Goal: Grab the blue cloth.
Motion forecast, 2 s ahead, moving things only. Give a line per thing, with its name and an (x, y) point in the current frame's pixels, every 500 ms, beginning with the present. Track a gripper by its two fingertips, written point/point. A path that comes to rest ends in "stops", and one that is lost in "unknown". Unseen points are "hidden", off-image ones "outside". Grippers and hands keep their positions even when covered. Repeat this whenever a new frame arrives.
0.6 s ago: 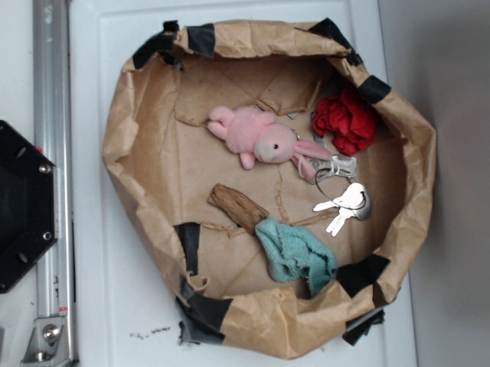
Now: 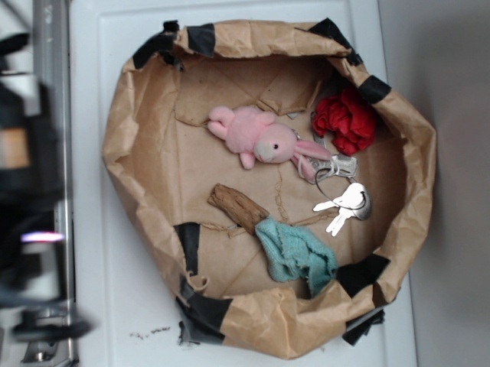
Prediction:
black robot gripper: outside (256, 126)/(310, 141) (287, 195)/(341, 206) (272, 241)/(324, 256) (260, 248)/(310, 264)

